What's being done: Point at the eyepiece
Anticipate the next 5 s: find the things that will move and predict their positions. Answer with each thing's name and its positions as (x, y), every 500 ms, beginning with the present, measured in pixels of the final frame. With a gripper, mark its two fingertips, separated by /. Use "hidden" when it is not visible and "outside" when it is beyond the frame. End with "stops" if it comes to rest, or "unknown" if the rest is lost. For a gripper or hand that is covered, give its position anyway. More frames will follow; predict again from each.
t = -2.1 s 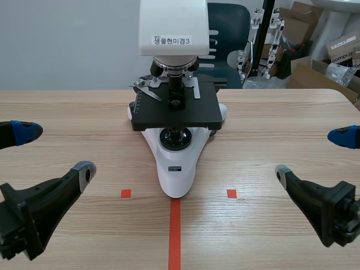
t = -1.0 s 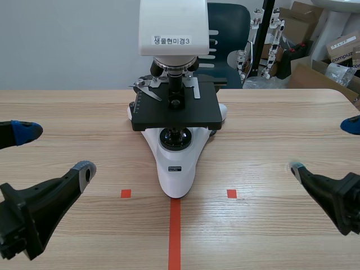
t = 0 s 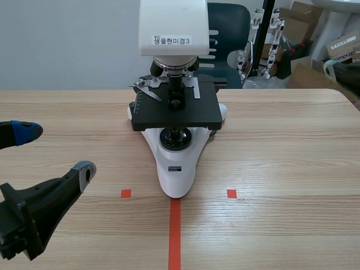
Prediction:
robot's right gripper: (338, 66)/outside outside outside outside outside outside outside outside outside outside outside

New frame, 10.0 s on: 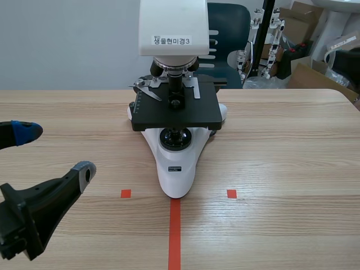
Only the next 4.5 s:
robot's right gripper: (336, 56)/outside (333, 68)/outside (295, 54)/(358, 22) (257, 96)/(315, 69) (249, 83)/(312, 53) (264, 92)/(330, 66) stops

